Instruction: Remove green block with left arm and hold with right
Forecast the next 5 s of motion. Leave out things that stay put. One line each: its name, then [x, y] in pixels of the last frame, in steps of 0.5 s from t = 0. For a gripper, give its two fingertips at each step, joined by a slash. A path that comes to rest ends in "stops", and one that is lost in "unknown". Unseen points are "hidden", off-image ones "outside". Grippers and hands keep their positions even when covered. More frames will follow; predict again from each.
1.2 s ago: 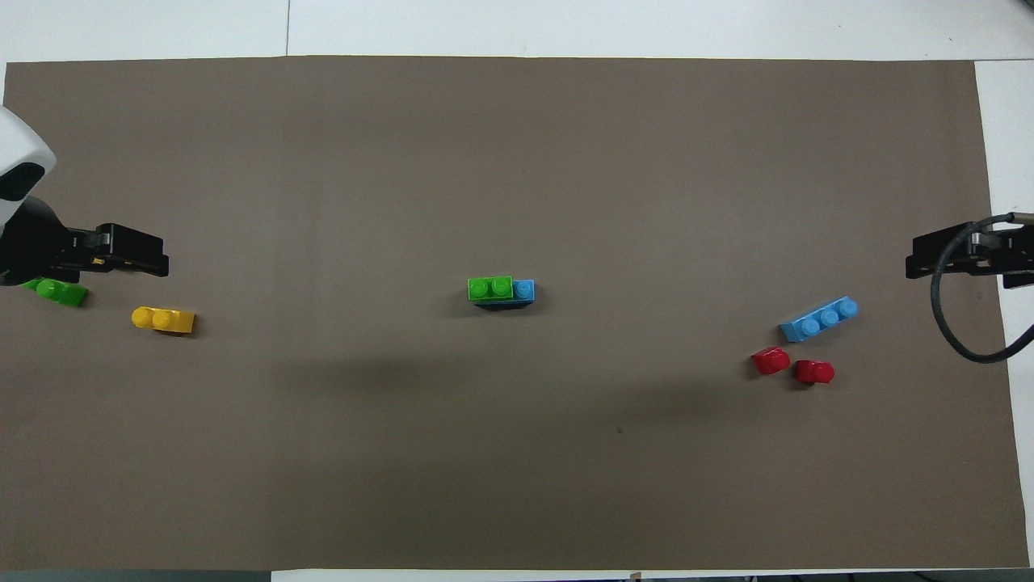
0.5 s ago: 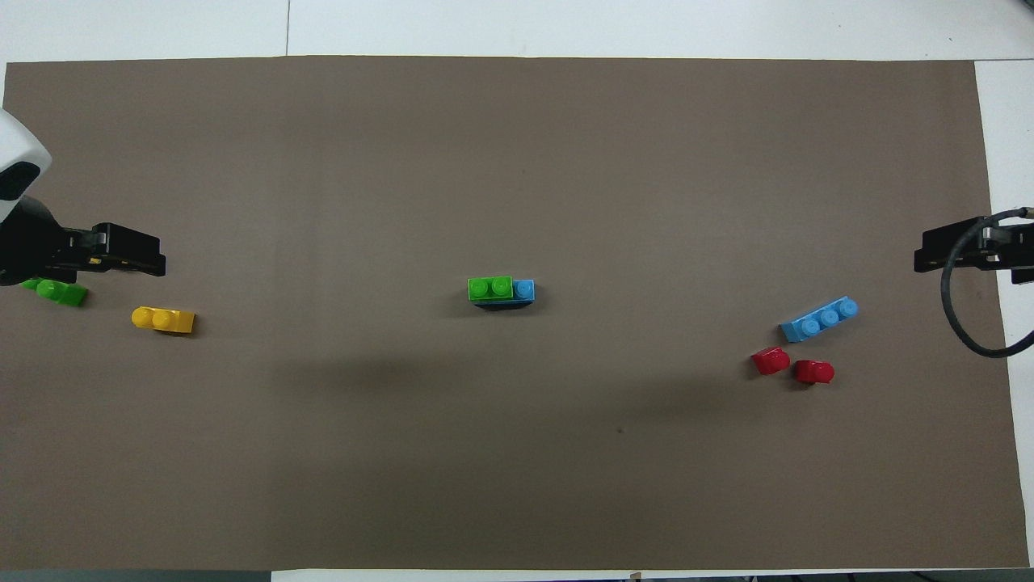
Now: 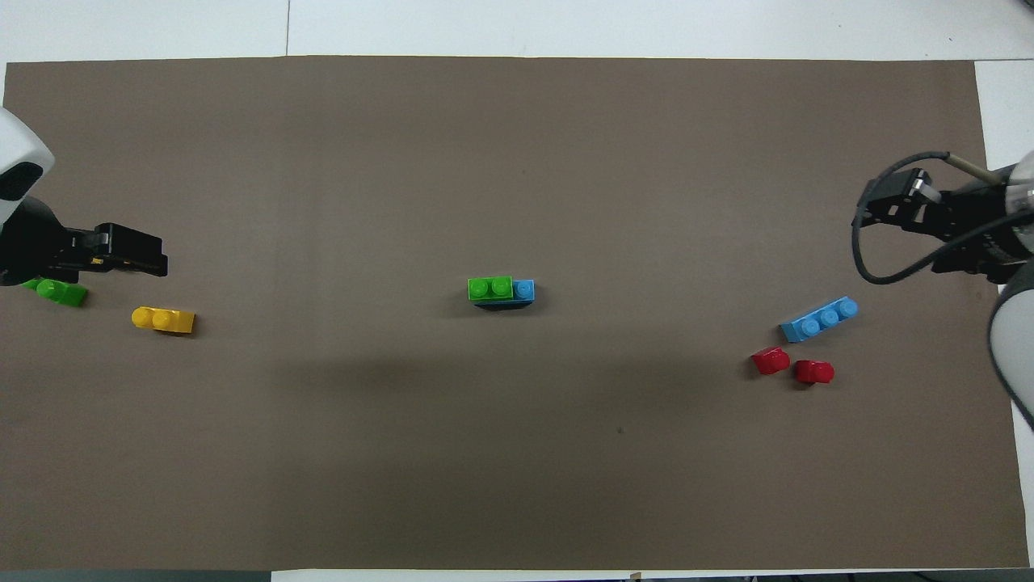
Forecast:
long blue block: [502, 293] [502, 293] [502, 293] [502, 293] [502, 293] [502, 293] [502, 290] [502, 283] [502, 281] [502, 281] [516, 275]
robot's left gripper: [157, 264]/[73, 271] [196, 252]/[116, 285] [314, 252]/[264, 315] [396, 259]/[382, 332] [458, 258]/[460, 324] [465, 259]/[473, 321] [472, 262]/[481, 322] [475, 259]/[486, 318] [475, 258]/[486, 313] [480, 269]/[482, 291] [479, 267]/[482, 289]
robot's right gripper: [936, 260]/[860, 219] [758, 272]/[724, 205] [657, 291]/[643, 225] [598, 292]/[592, 229] [557, 299]/[553, 240] [528, 306]/[526, 250] [523, 300]/[522, 261] [522, 290]/[522, 270] stops

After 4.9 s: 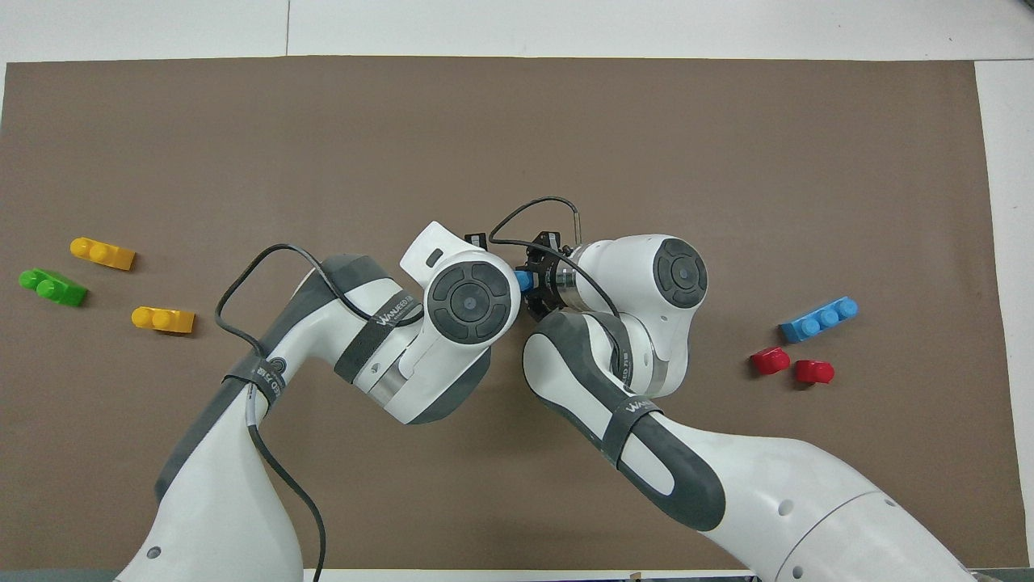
green block: hidden hidden [386, 252] [303, 244] [214, 244] [193, 244] [196, 242] stops
long blue block: [502, 281] [548, 259] [644, 247] [770, 248] [751, 254] [751, 265] stops
robot's left gripper: [480, 269]/[482, 290] [447, 251]/[451, 274] [381, 241]/[380, 265] [291, 224]/[284, 247] [209, 225]/[198, 246] [189, 225]/[179, 244] [189, 223]/[181, 242] [195, 217]/[182, 242] [188, 197]/[157, 246] [150, 196]/[94, 233] [124, 215]/[48, 233]
robot's right gripper: [522, 290]/[522, 270] [529, 281]/[529, 260] [696, 244]/[694, 221] [779, 258]/[777, 237] [763, 262]/[761, 242] [774, 277]/[768, 223] [815, 273]/[800, 212] [909, 271]/[866, 210] [999, 278]/[921, 243] outside/[946, 252] outside/[945, 248]

